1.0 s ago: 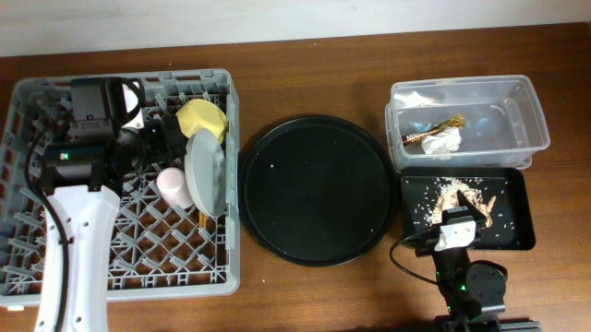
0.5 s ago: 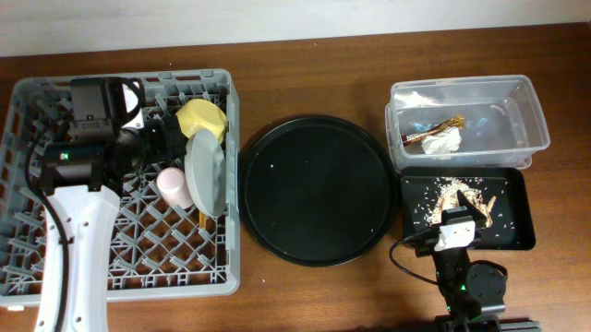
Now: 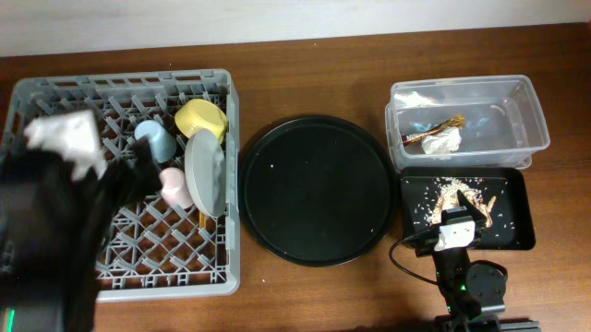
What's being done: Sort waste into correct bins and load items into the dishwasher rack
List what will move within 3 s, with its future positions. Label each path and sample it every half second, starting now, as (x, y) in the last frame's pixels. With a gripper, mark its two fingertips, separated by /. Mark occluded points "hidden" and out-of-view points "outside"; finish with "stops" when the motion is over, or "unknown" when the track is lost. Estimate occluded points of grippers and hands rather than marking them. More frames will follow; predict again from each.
robot's left gripper: (80, 154)/(145, 141) (92, 251)/(153, 235) (100, 206)/(160, 199) (139, 219)/(188, 212) (141, 217)/(193, 214) stops

